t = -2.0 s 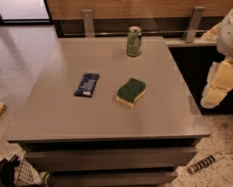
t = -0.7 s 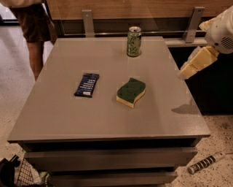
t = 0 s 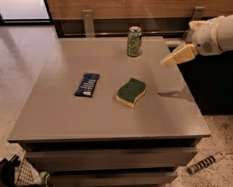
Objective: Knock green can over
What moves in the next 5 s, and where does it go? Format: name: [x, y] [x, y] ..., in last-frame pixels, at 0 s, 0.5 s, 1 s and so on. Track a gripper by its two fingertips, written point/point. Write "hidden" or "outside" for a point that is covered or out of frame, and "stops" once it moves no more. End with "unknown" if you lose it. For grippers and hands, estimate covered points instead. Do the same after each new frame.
robot gripper with yellow fingers: [162, 65]/[190, 23] [154, 66]/[187, 33] [149, 61]/[182, 28] [145, 56]/[177, 26] [138, 47]/[169, 22] [132, 45]/[160, 23] [127, 46]/[153, 26] [126, 45]/[144, 32] [125, 44]/[134, 37] stops

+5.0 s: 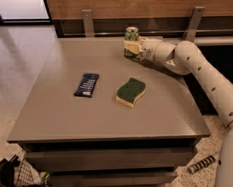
green soda can: [131, 42] [131, 42] [131, 42] [131, 42] [131, 42] [131, 42] [131, 42] [133, 39] [134, 36] [136, 34] [139, 32]
robot gripper with yellow fingers: [125, 44]/[133, 37] [125, 44]/[133, 37] [125, 44]/[133, 37] [125, 44]/[133, 37] [125, 44]/[133, 37] [125, 44]/[133, 37] [125, 44]/[133, 37] [125, 41]/[133, 35] [126, 39]/[134, 32] [128, 37]/[135, 30] [130, 36]/[137, 29]

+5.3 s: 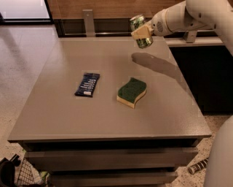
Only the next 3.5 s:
green soda can: [141, 31] [142, 38] [143, 44] [141, 50] [139, 55] [137, 57] stops
robot gripper with yellow fingers: [132, 36]/[139, 28] [134, 43]/[140, 35] [135, 50]/[141, 42] [134, 57]/[140, 48] [132, 61]/[138, 53] [131, 63]/[137, 54] [131, 63]/[137, 54] [129, 66]/[138, 52]

